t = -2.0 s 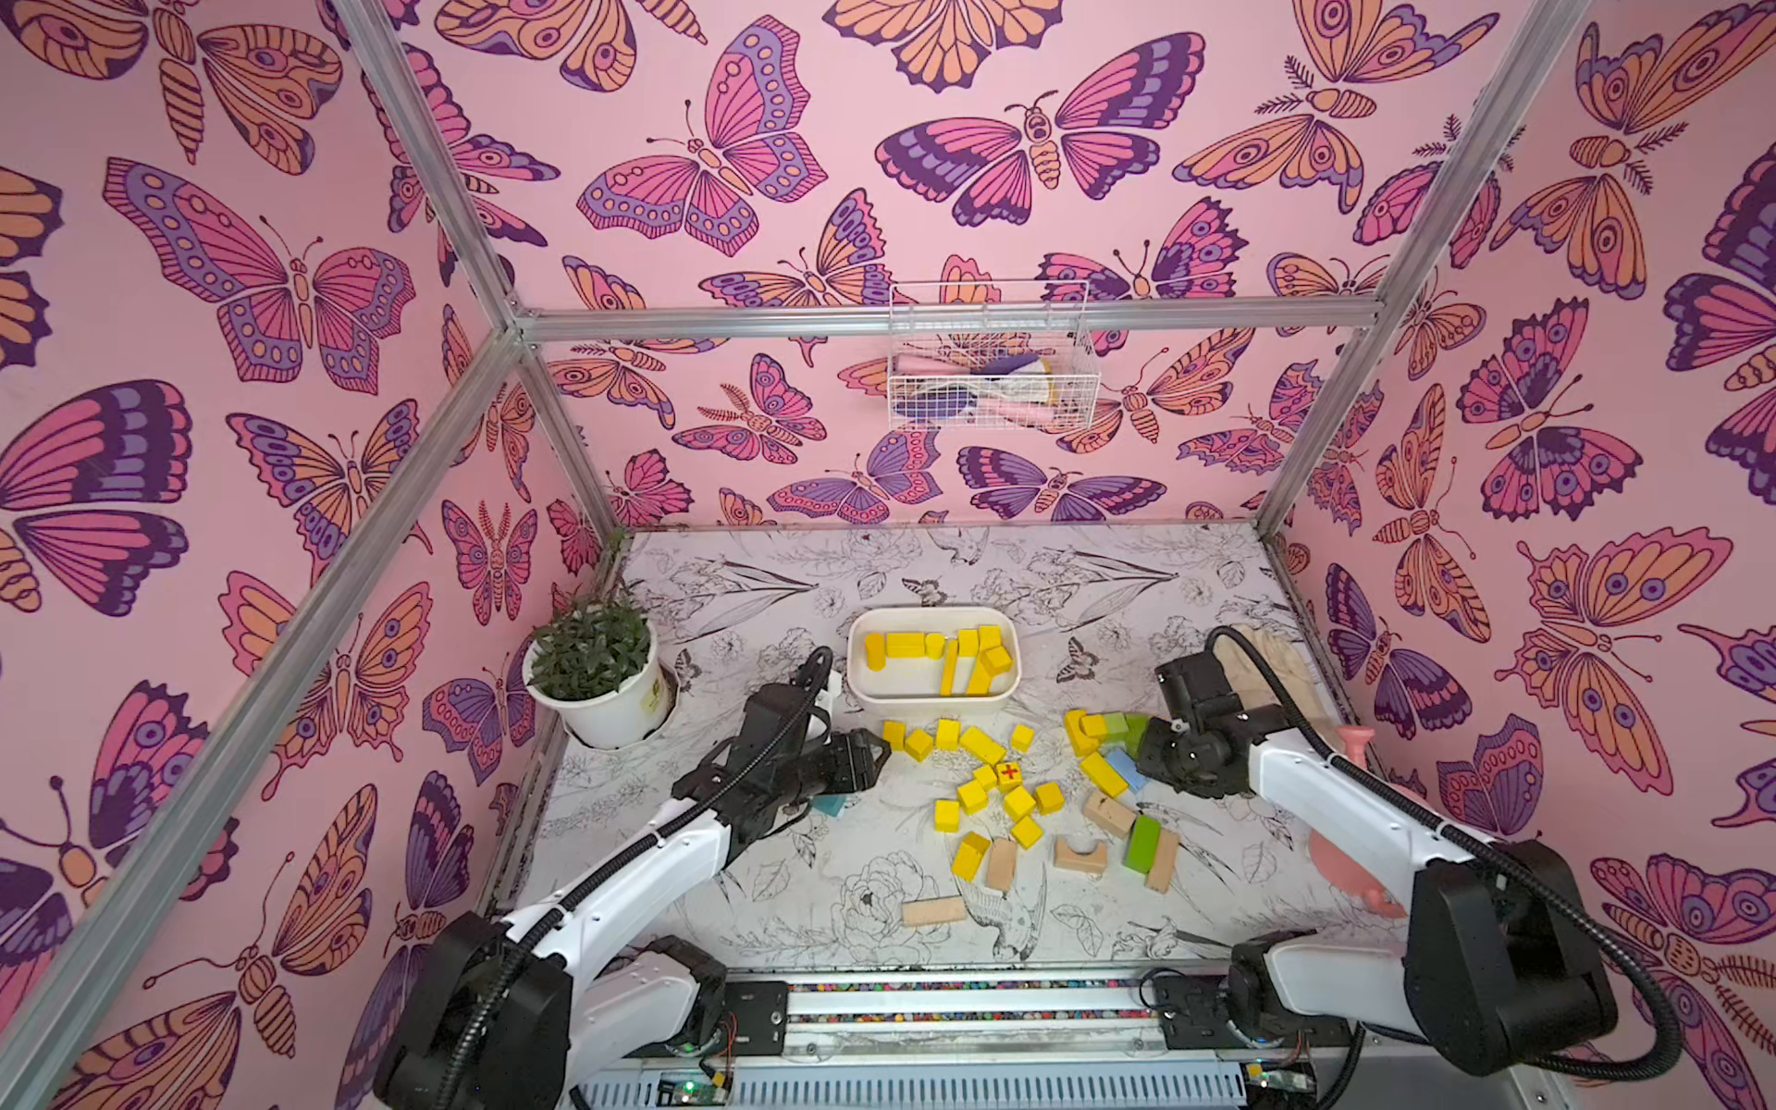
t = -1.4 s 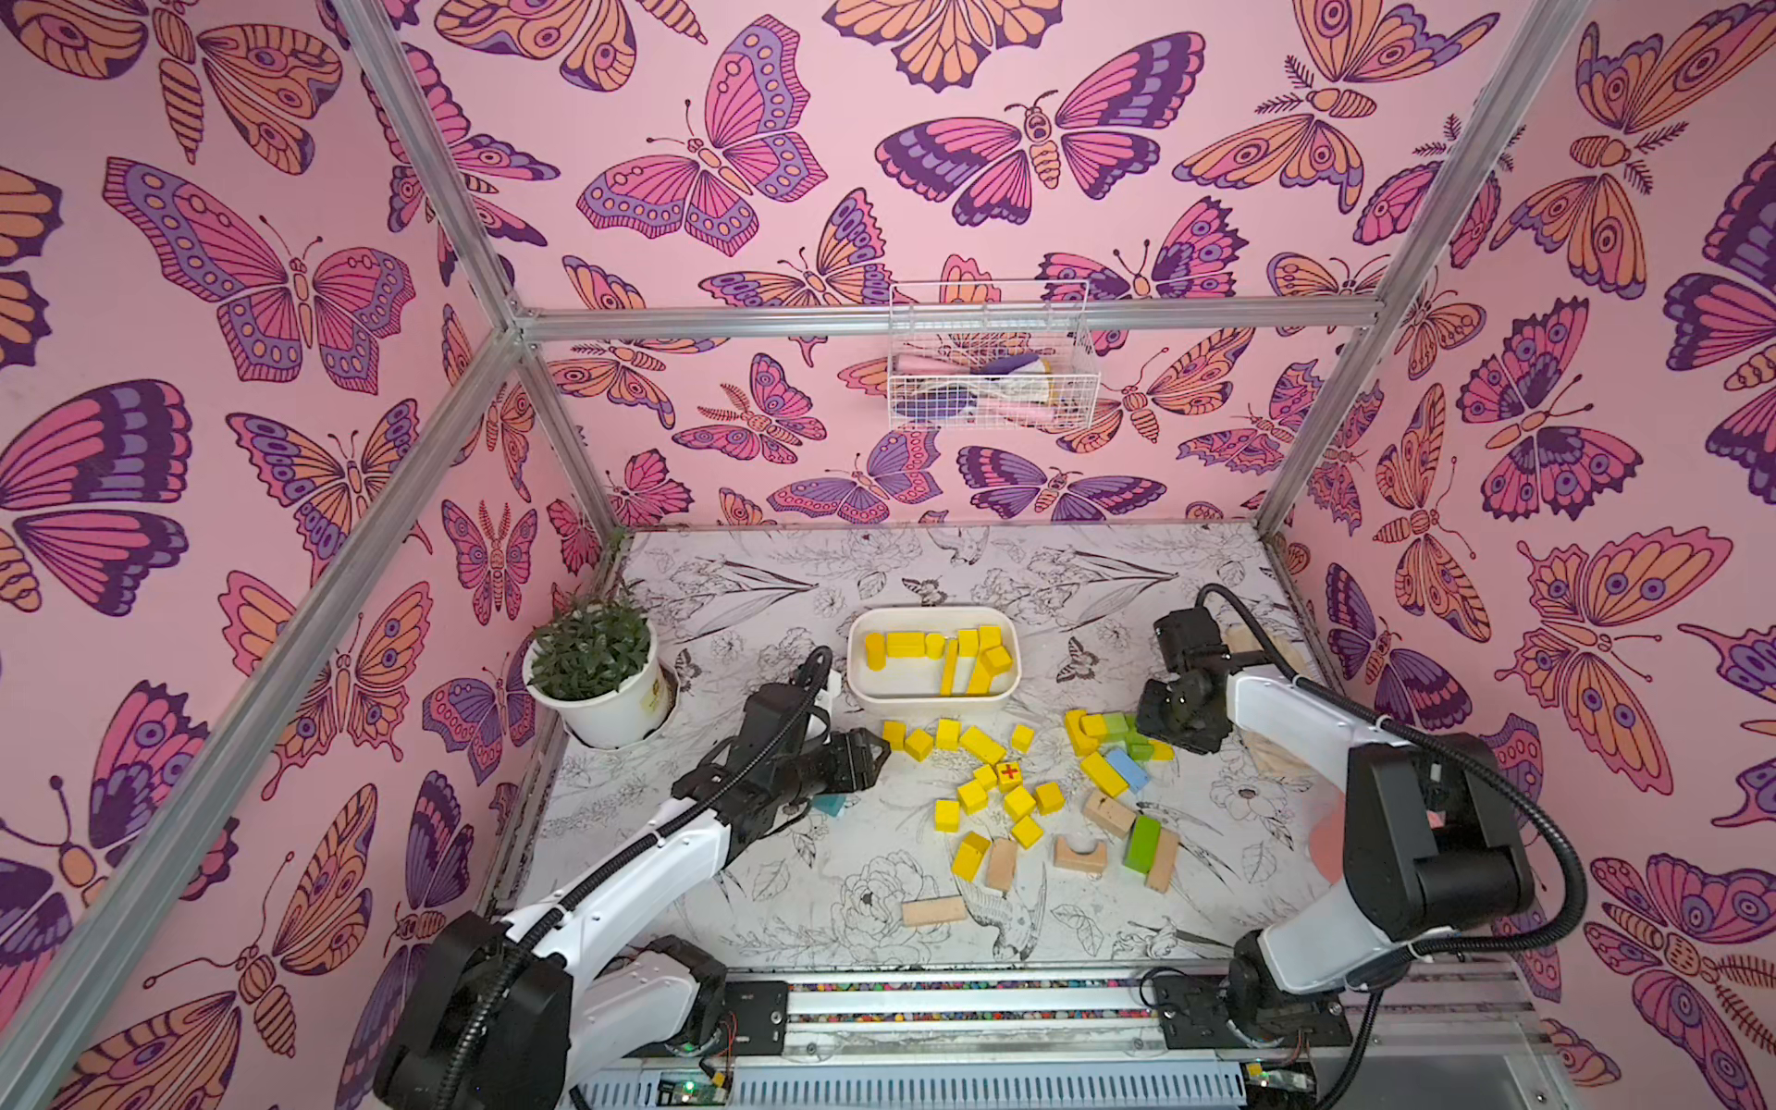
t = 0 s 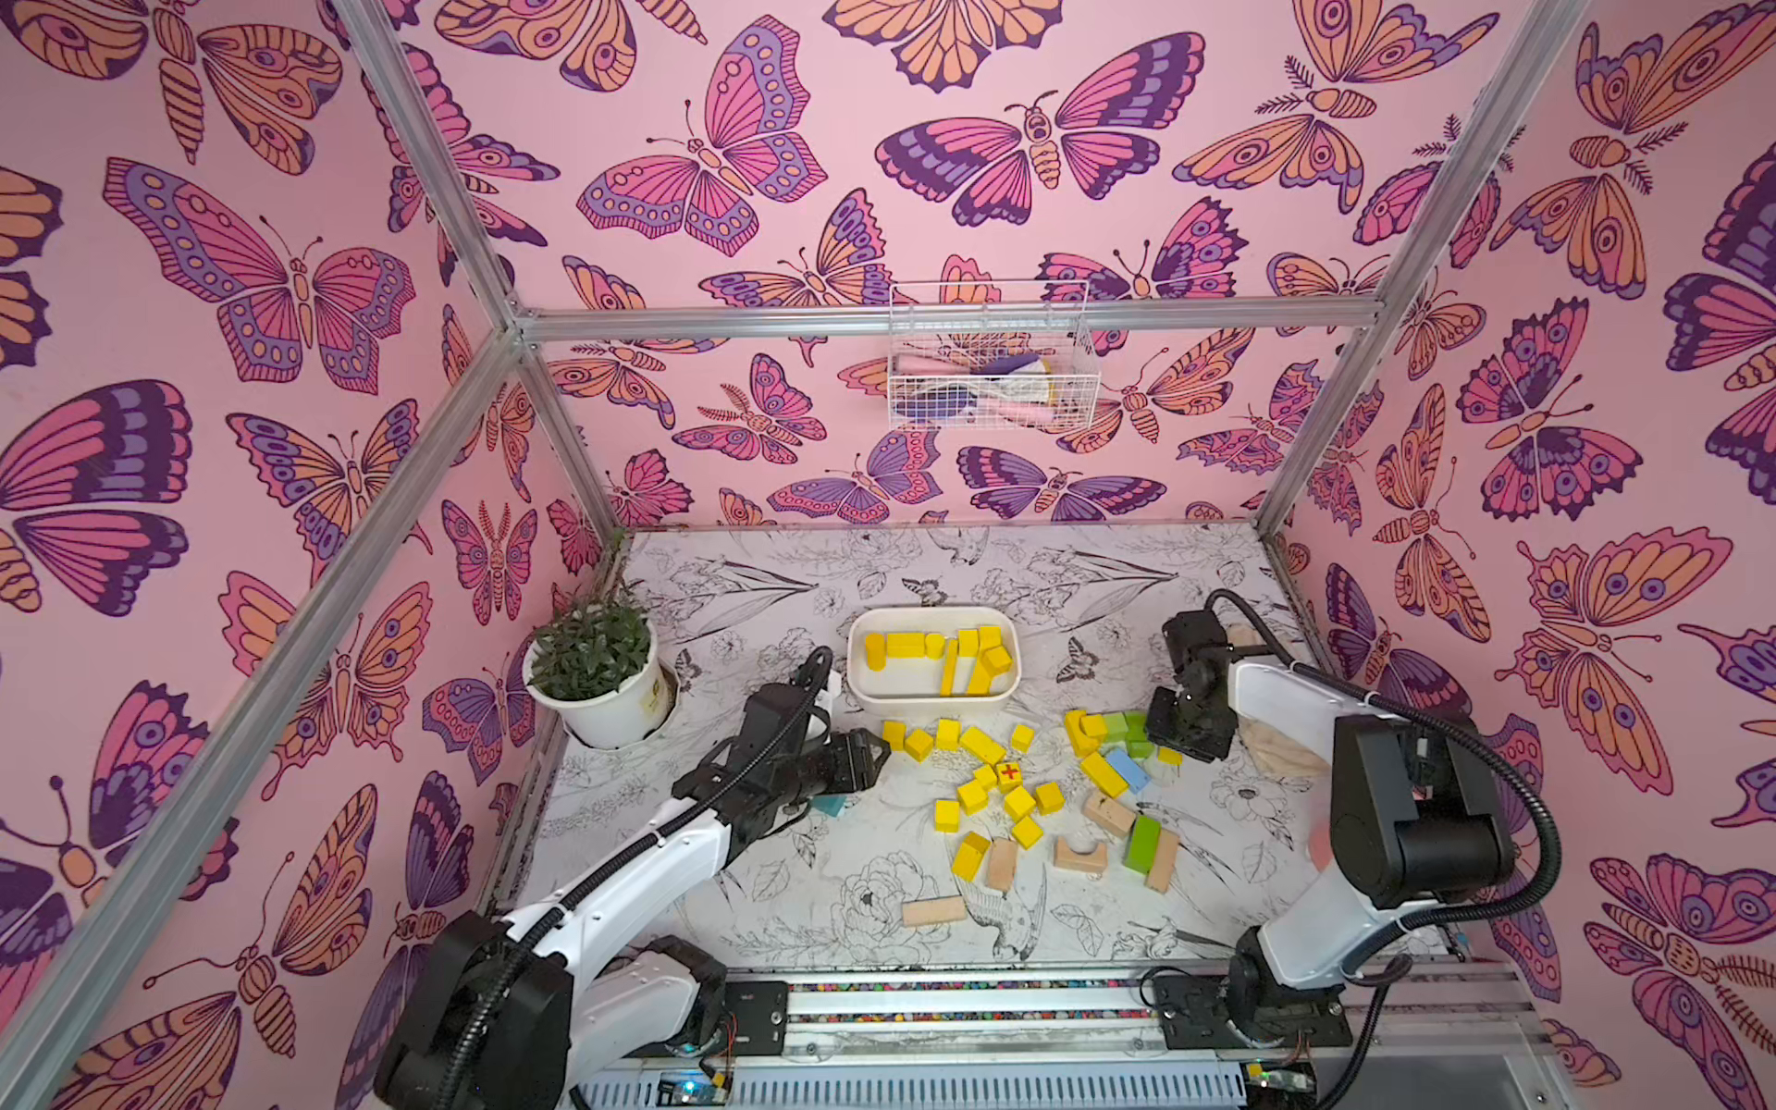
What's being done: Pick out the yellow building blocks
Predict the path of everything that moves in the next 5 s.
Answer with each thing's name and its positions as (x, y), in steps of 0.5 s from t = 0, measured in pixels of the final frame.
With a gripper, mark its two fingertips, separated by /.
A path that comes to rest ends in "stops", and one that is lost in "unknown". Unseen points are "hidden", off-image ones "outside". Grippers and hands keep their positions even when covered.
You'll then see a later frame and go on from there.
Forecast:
small yellow rectangular block: (1168, 752) (1174, 749) hidden hidden (988, 683) (974, 683) stops
robot's right gripper: (1158, 740)/(1183, 750) (1163, 737)/(1183, 745) (1146, 703)/(1166, 711) (1029, 665)/(1049, 667) (980, 671)/(998, 672) (962, 670)/(980, 671) (957, 668)/(975, 670) (959, 673)/(979, 674) (958, 674)/(982, 675) (981, 658)/(1006, 659) (1045, 689)/(1070, 691)

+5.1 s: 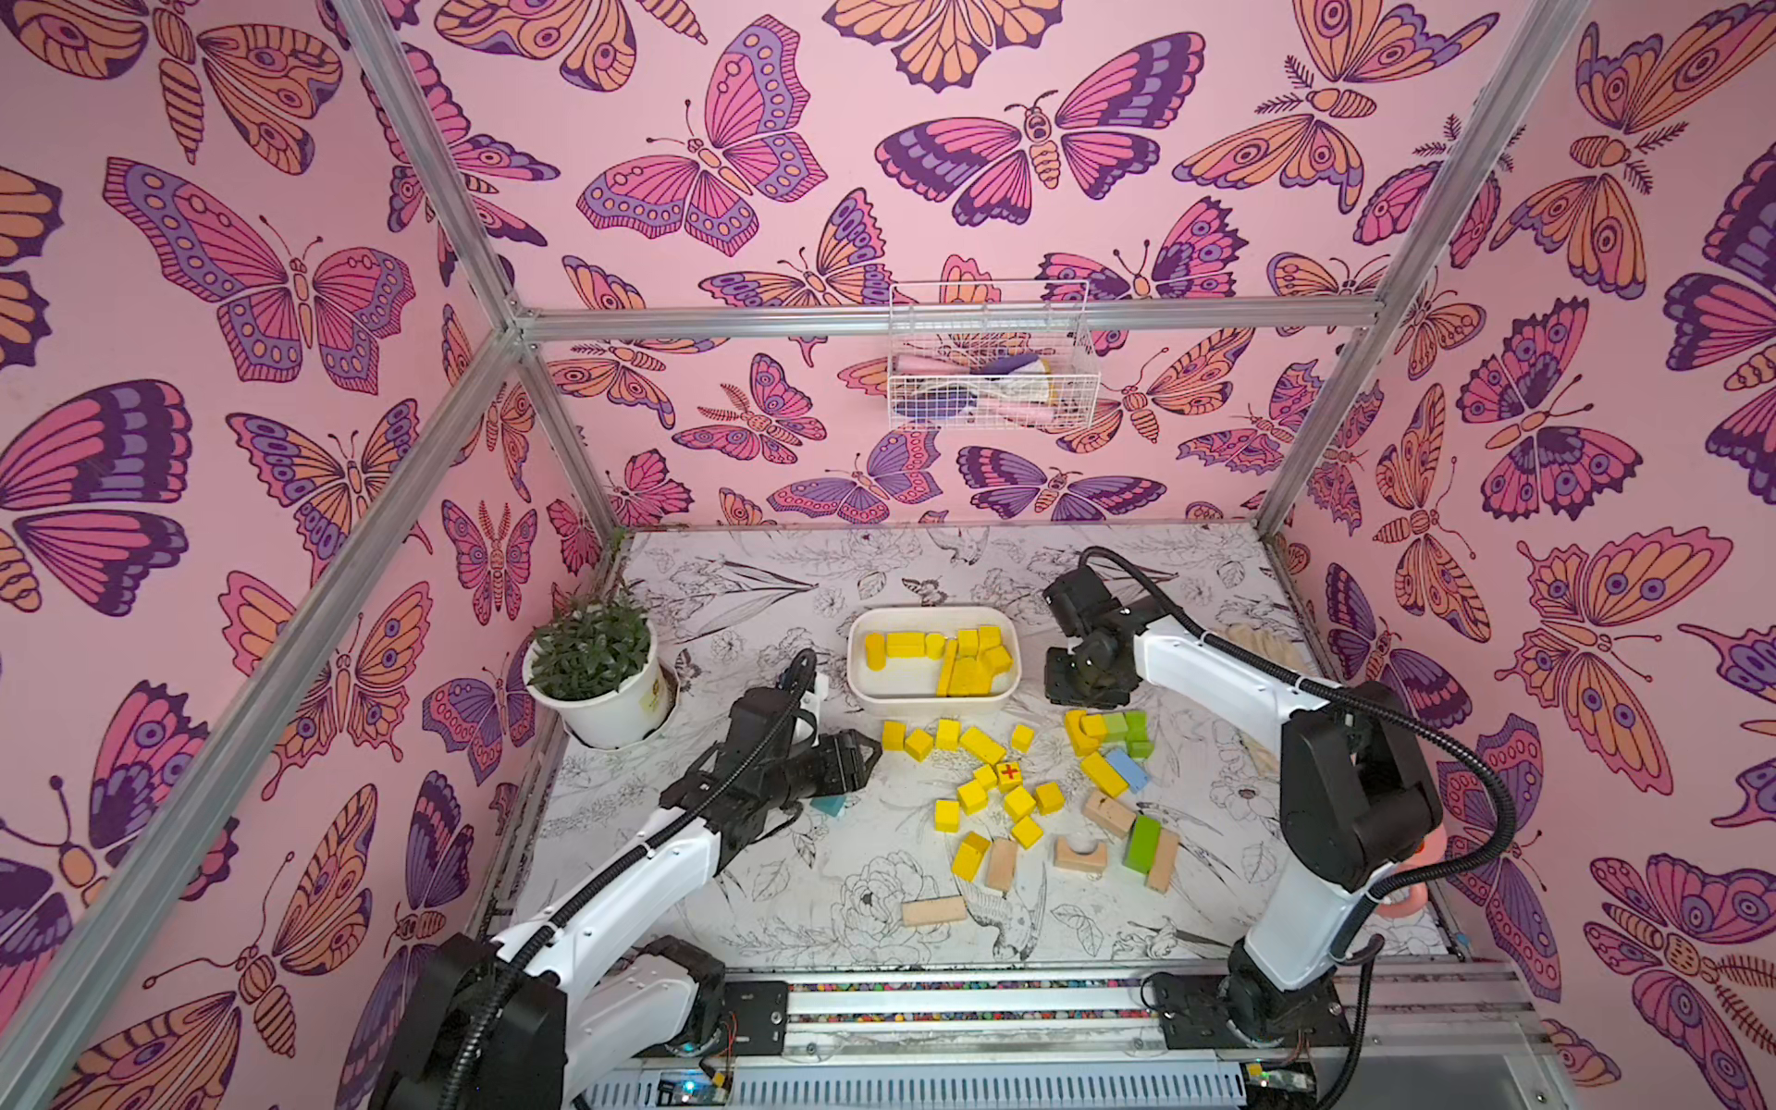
robot's right gripper: (1055, 694)/(1081, 697) (1077, 714)/(1103, 718) (1080, 719)/(1105, 725) (1083, 737)/(1108, 745) stops

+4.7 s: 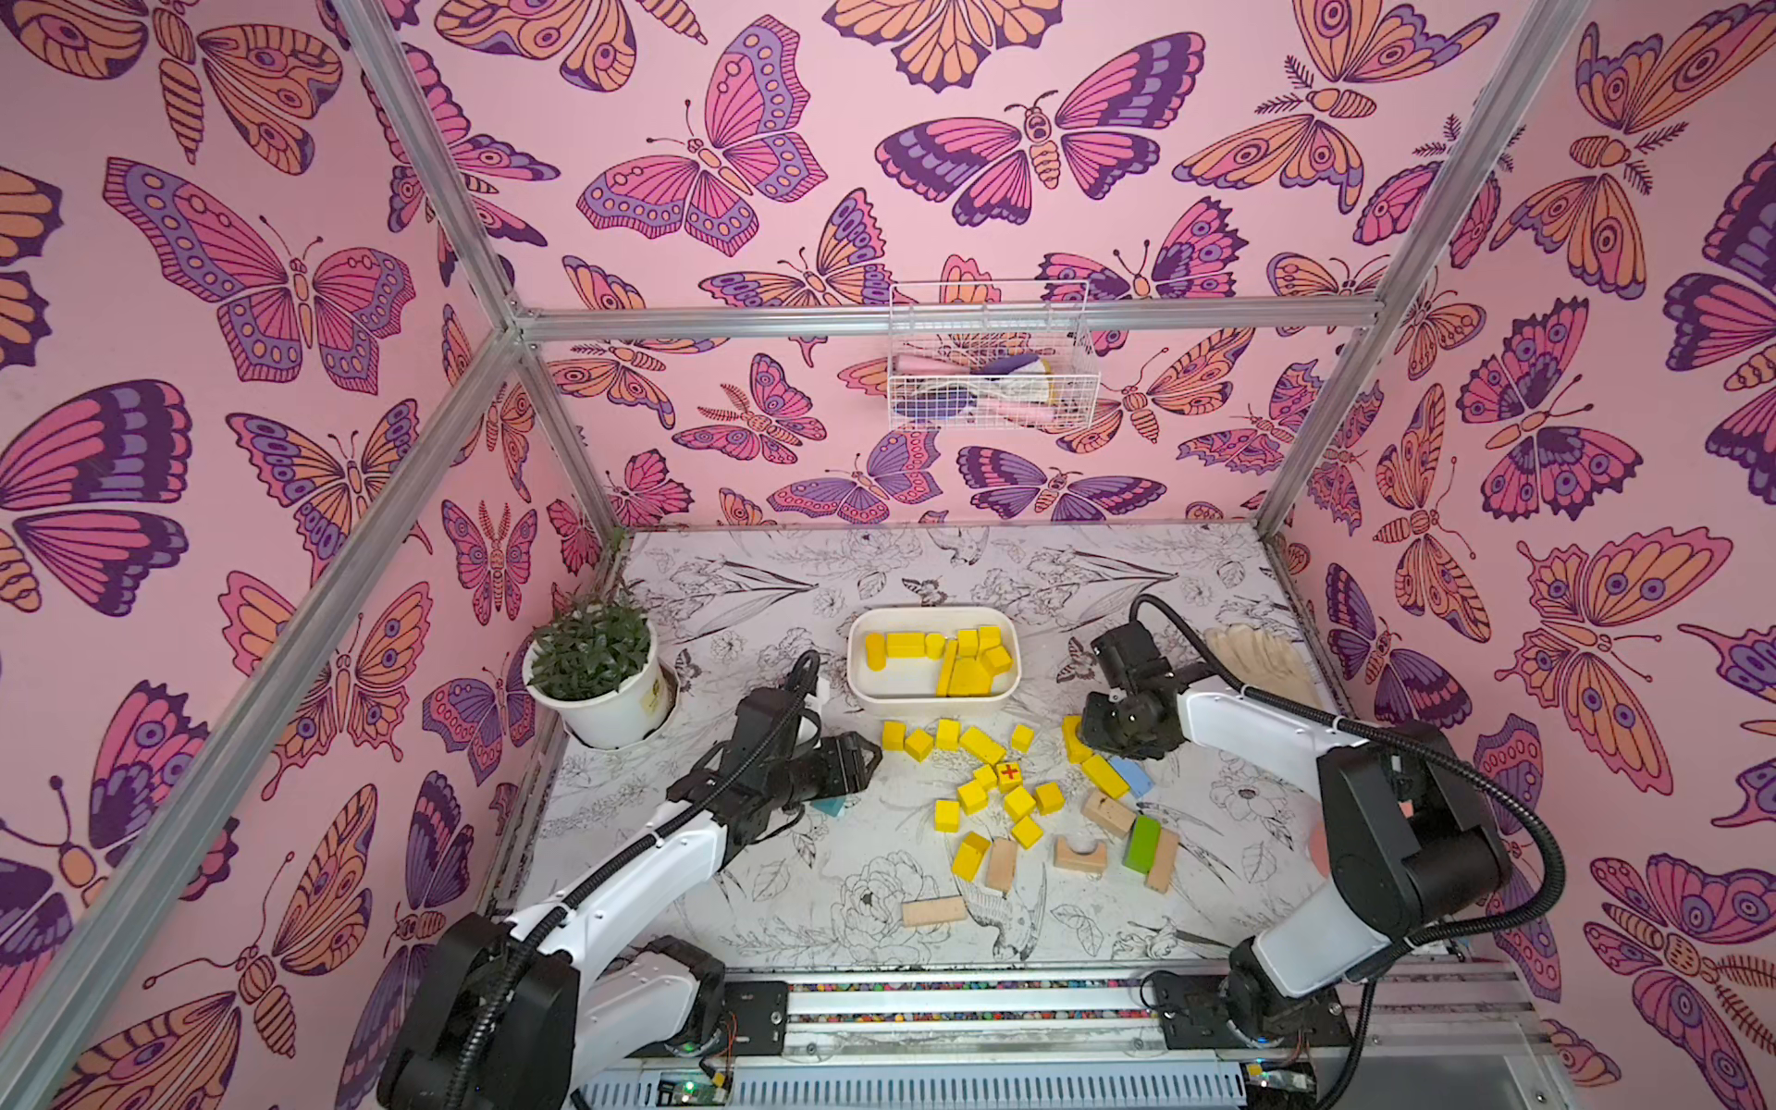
robot's right gripper: (1092, 736)/(1110, 741) (1092, 733)/(1110, 738) (1086, 708)/(1105, 713) (1059, 674)/(1077, 678) (1015, 661)/(1033, 663) (977, 655)/(994, 655) (961, 640)/(979, 640) (956, 640)/(973, 640) (959, 672)/(980, 671) (978, 668)/(1003, 667) (1032, 702)/(1058, 701)

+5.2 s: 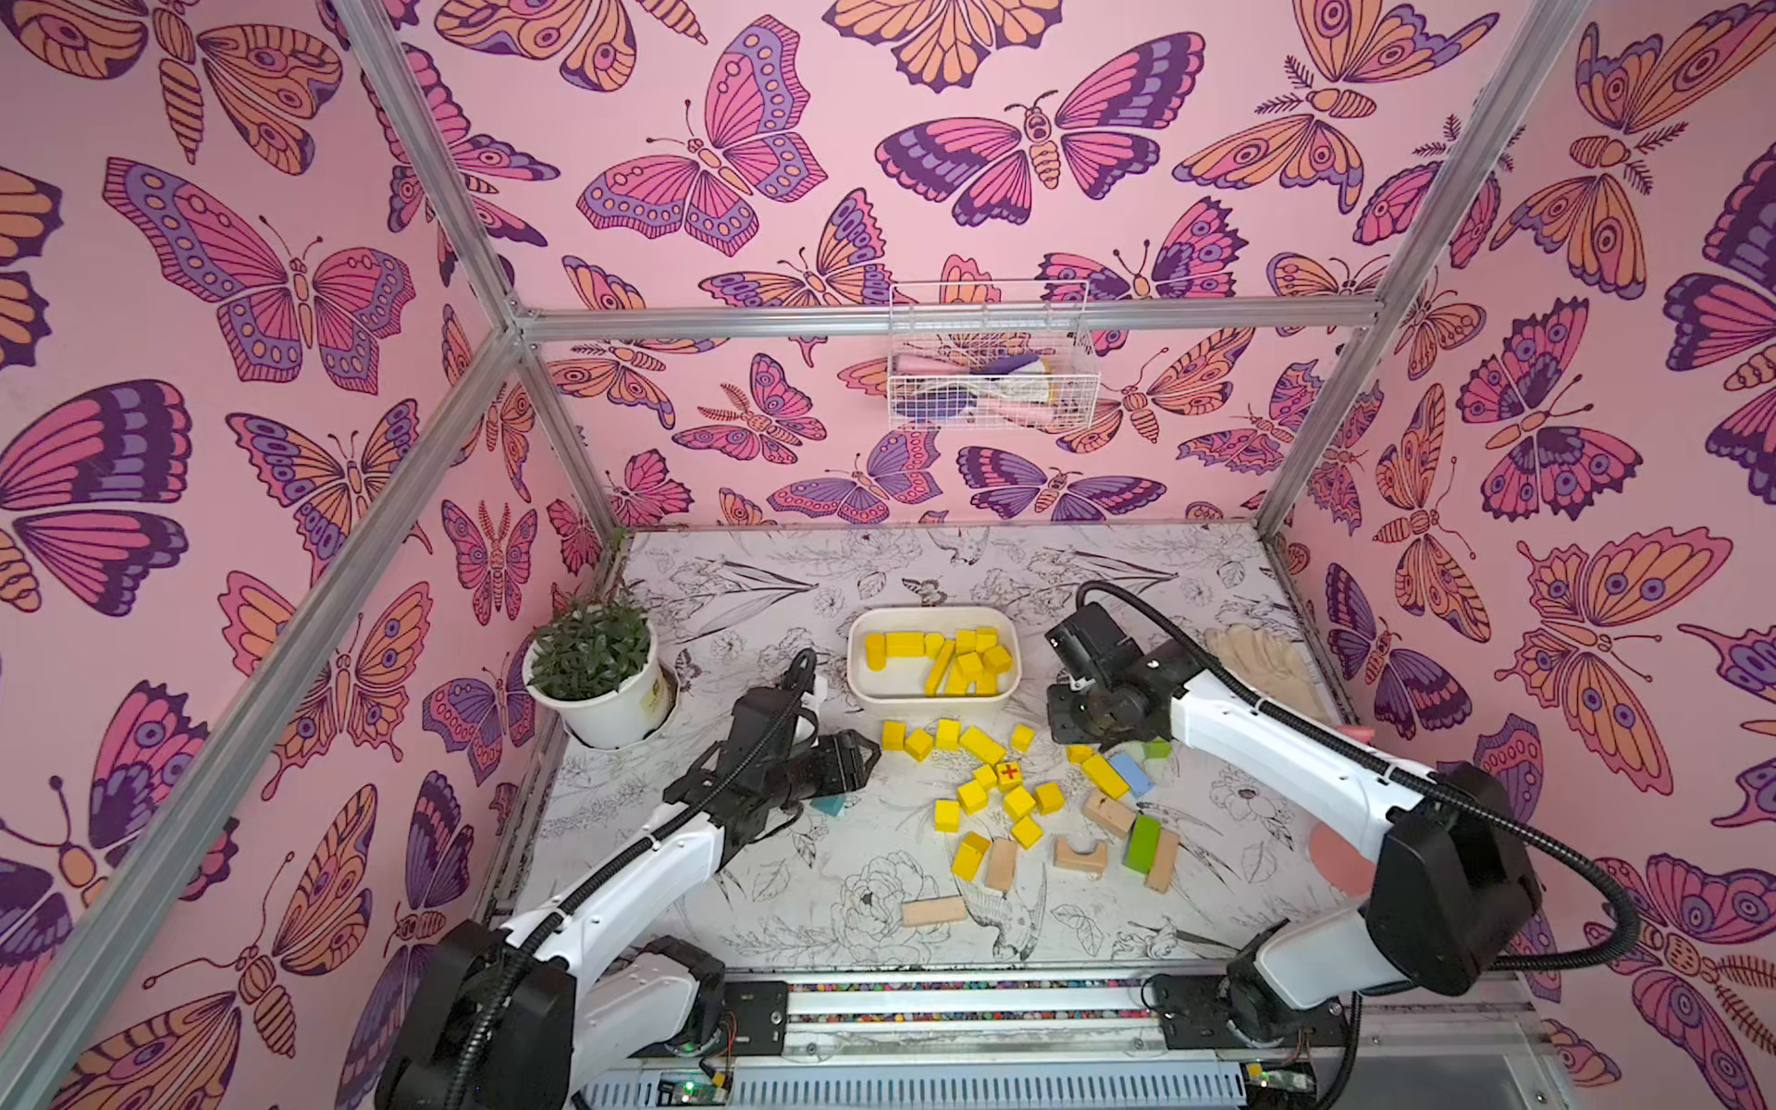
robot's right gripper: (1055, 723)/(1082, 722) (1088, 766)/(1114, 769) (1086, 766)/(1110, 771) (1083, 771)/(1108, 776) (1089, 772)/(1114, 777) (1090, 771)/(1117, 776) (1087, 768)/(1117, 774) (1082, 772)/(1107, 777) (1085, 779)/(1110, 783) (1088, 780)/(1109, 784) (1100, 765)/(1121, 769)

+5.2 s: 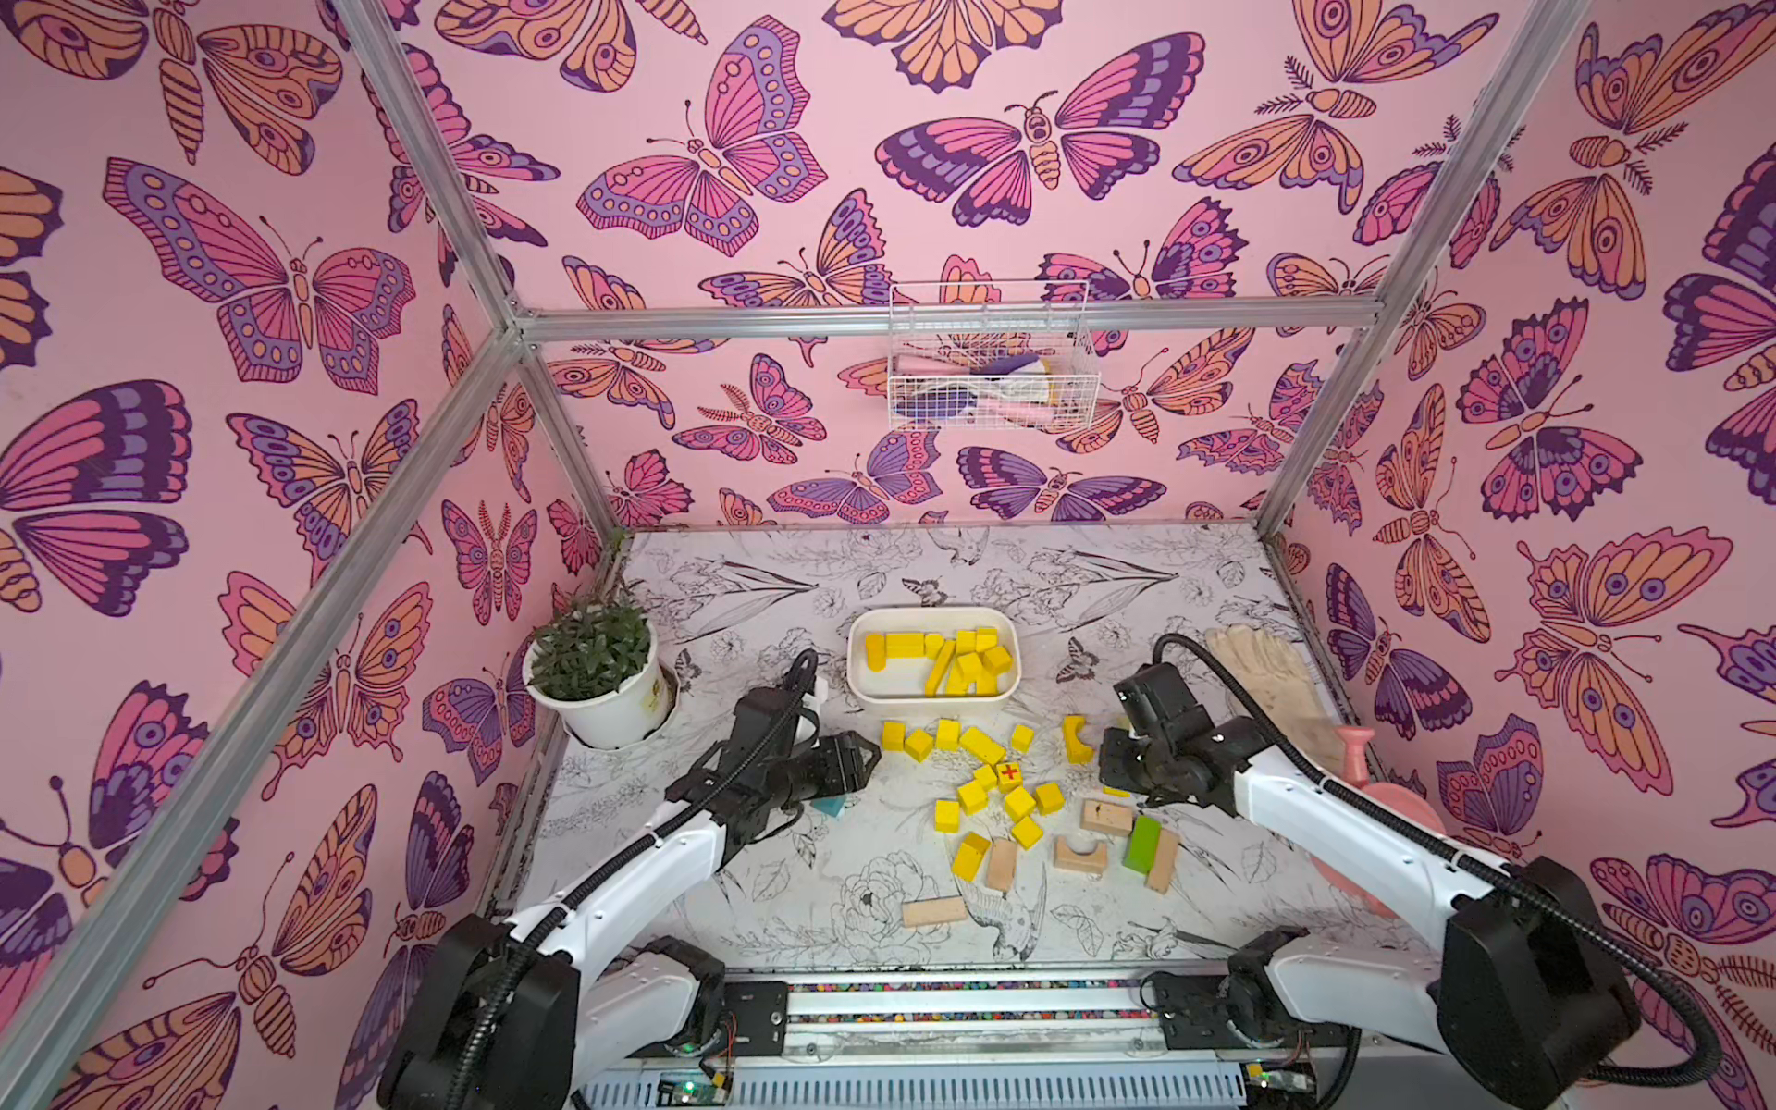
long yellow block: (1118, 780) (1092, 761) (1060, 734) (1012, 684) (995, 677) (992, 677) (988, 677) hidden hidden (985, 680) (985, 680)
robot's right gripper: (1102, 763)/(1123, 767) (1092, 762)/(1113, 766) (1033, 712)/(1053, 714) (992, 672)/(1012, 673) (982, 669)/(1001, 670) (975, 666)/(996, 667) (973, 668)/(998, 669) (969, 672)/(993, 672) (949, 682)/(972, 682) (950, 675)/(973, 675) (1030, 692)/(1054, 693)

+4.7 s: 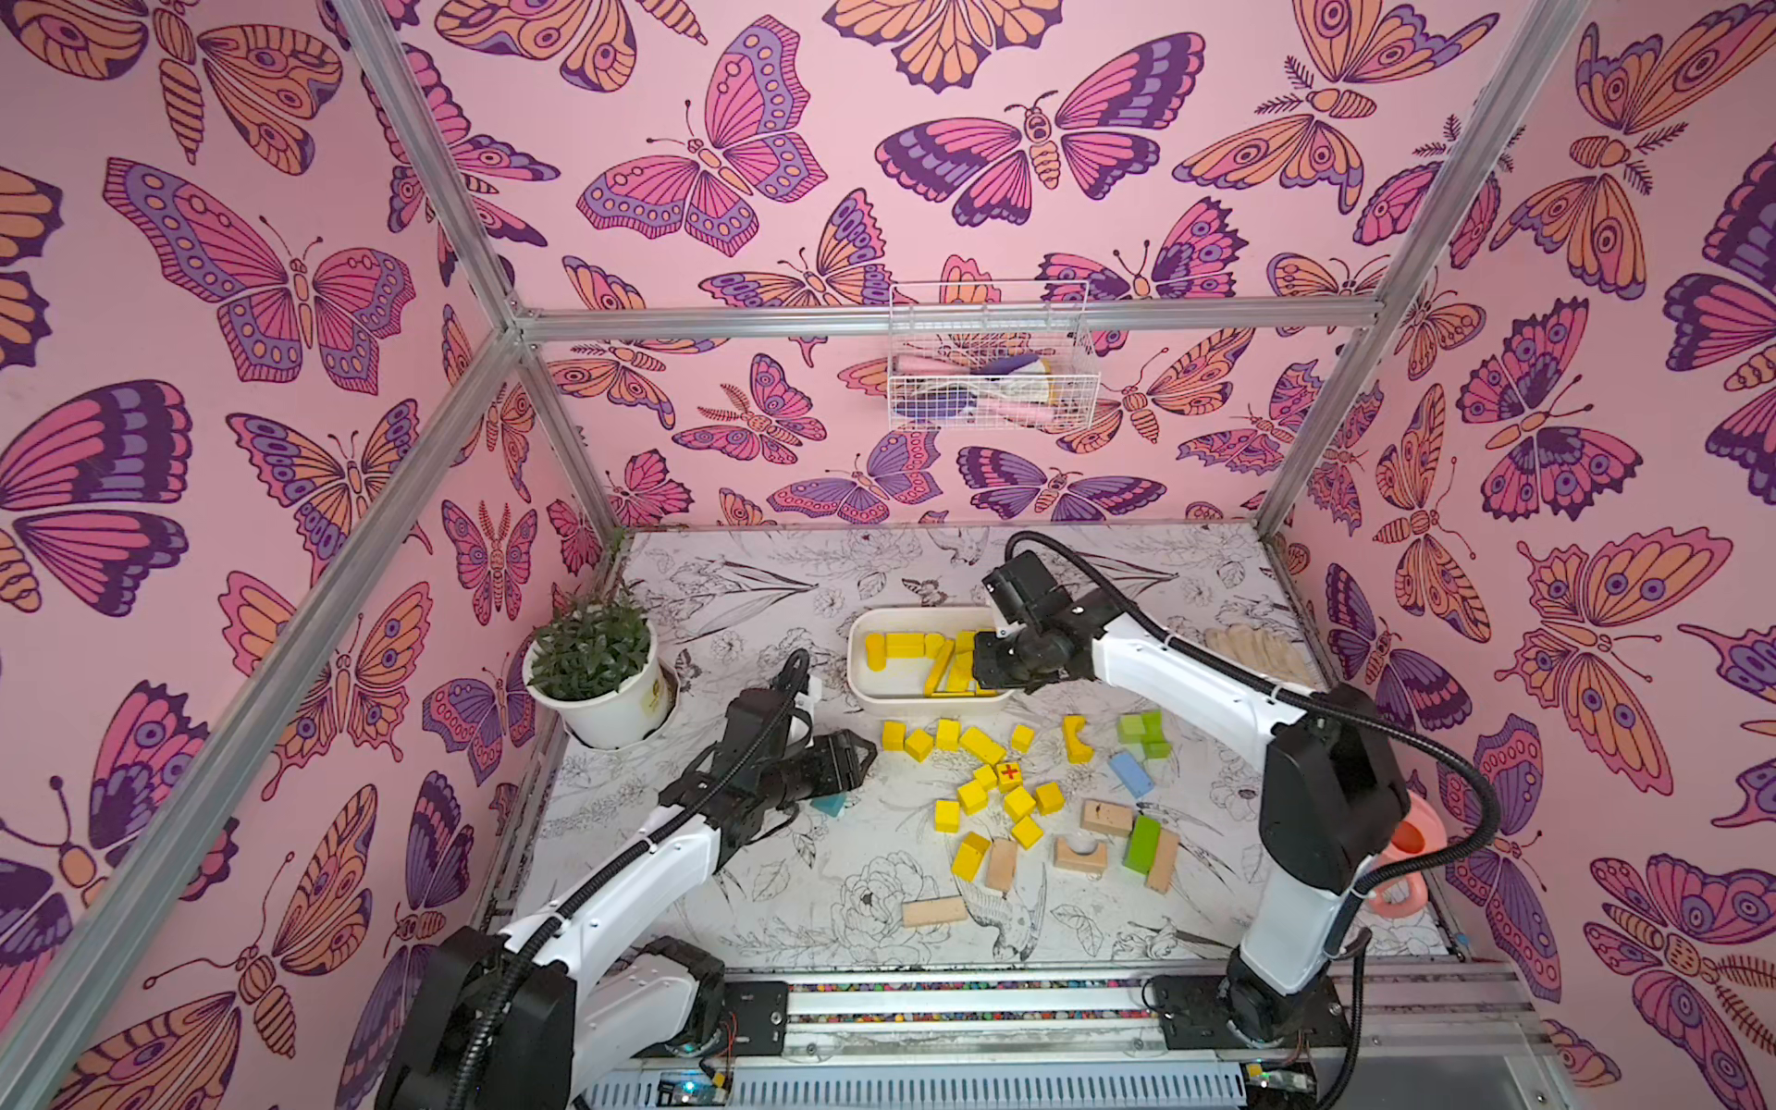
yellow arch block: (1077, 738) (1077, 738) (1077, 738) (1077, 738) (1077, 738) (1077, 735) hidden hidden hidden (1079, 683) (1079, 683)
robot's right gripper: (973, 671)/(997, 671) (1047, 716)/(1071, 717) (1058, 718)/(1082, 720) (1063, 722)/(1084, 725) (1064, 728)/(1078, 729) (1066, 728)/(1074, 728) (1074, 727)/(1082, 728) (1050, 704)/(1054, 704) (1018, 664)/(1020, 664) (1081, 667)/(1081, 667) (1080, 668)/(1097, 673)

